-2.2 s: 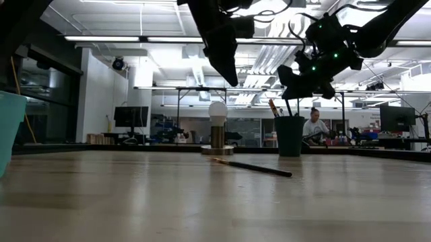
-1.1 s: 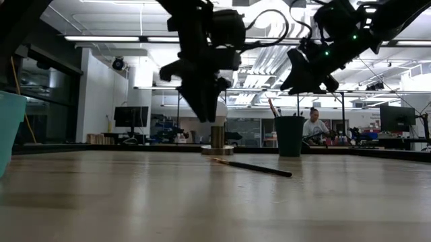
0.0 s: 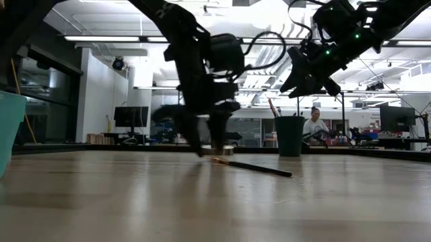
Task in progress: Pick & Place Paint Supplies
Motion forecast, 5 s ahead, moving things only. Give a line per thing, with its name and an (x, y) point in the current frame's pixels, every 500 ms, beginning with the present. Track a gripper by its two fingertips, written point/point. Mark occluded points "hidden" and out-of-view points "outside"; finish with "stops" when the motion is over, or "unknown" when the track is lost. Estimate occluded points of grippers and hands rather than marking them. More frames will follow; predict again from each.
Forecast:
fan paintbrush with orange bristles: (242, 164) (242, 164) (243, 164) (248, 162) (254, 160) (259, 146) (267, 110) (292, 80) (301, 77) (304, 72) (301, 74)
robot's left gripper: (221, 149)/(202, 154) (220, 156)/(201, 161) (210, 164)/(200, 166) (200, 166)/(199, 166) (201, 160)/(201, 160) (210, 134)/(210, 134) (230, 94)/(230, 94) (256, 62)/(256, 62) (269, 52)/(269, 52) (269, 52)/(269, 52) (272, 49)/(272, 49)
robot's right gripper: (280, 91)/(288, 96) (281, 92)/(289, 97) (281, 92)/(289, 97) (280, 92)/(288, 97) (279, 91)/(287, 97) (277, 88)/(283, 96) (279, 72)/(282, 87) (286, 51)/(285, 69) (288, 41)/(285, 60) (282, 50)/(281, 67) (278, 56)/(277, 68)

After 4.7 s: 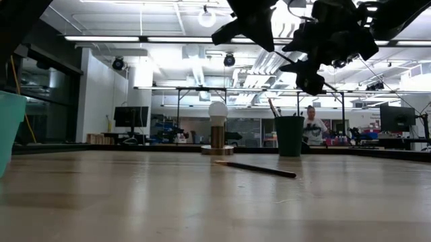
fan paintbrush with orange bristles: (304, 70) (300, 77) (299, 75) (290, 77) (289, 79) (291, 98) (291, 121) (296, 128) stops
robot's left gripper: (271, 50)/(271, 50) (272, 49)/(272, 49) (272, 49)/(272, 49) (253, 41)/(252, 44) (240, 65)/(241, 64) (237, 72)/(238, 71) (236, 72)/(237, 71) (236, 82)/(234, 81) (229, 132)/(221, 130) (224, 158)/(208, 156) (216, 175)/(205, 175)
robot's right gripper: (281, 52)/(279, 68) (277, 58)/(277, 63) (278, 59)/(278, 60) (273, 67)/(273, 67) (288, 60)/(288, 60) (285, 74)/(286, 74) (284, 79)/(286, 80) (283, 81)/(293, 85) (293, 68)/(302, 74) (297, 69)/(306, 75) (297, 69)/(306, 75)

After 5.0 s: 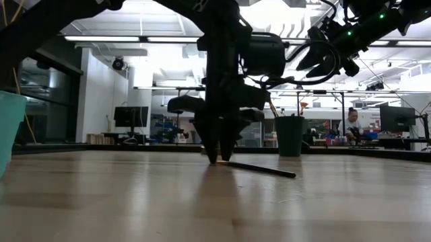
thick black paintbrush with gold ferrule: (256, 169) (256, 168) (261, 157) (269, 131) (279, 102) (290, 76) (299, 71) (305, 68) stops
robot's left gripper: (216, 175)/(205, 175) (207, 183)/(206, 183) (209, 173)/(209, 173) (230, 129)/(230, 129) (242, 81)/(242, 81) (263, 61)/(263, 61) (272, 54)/(272, 54) (273, 53)/(273, 53) (273, 53)/(273, 53) (274, 53)/(273, 54) (258, 35)/(256, 40)
robot's right gripper: (297, 69)/(306, 75) (297, 69)/(306, 75) (295, 69)/(304, 76) (294, 68)/(303, 77) (295, 51)/(298, 69) (295, 52)/(297, 73) (292, 52)/(291, 74) (281, 52)/(280, 73) (279, 60)/(279, 61) (278, 61)/(278, 62) (276, 67)/(276, 68)

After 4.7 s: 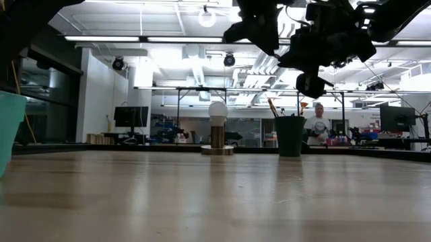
thick black paintbrush with gold ferrule: (303, 70) (302, 66) (302, 63) (301, 59) (302, 68) (288, 102) (289, 128) stops
robot's left gripper: (275, 49)/(271, 54) (242, 26)/(241, 29) (227, 45)/(229, 44) (236, 76)/(239, 73) (217, 64)/(221, 57) (185, 48)/(189, 41) (157, 55)/(159, 48) (137, 42)/(137, 33) (117, 50)/(116, 42) (107, 60)/(106, 52) (104, 67)/(104, 59)
robot's right gripper: (278, 62)/(278, 63) (275, 72)/(275, 73) (275, 53)/(276, 53) (297, 43)/(297, 43) (300, 51)/(300, 51) (283, 79)/(284, 79) (286, 91)/(289, 92) (275, 85)/(284, 93) (283, 48)/(287, 63) (314, 8)/(307, 28) (333, 14)/(325, 33)

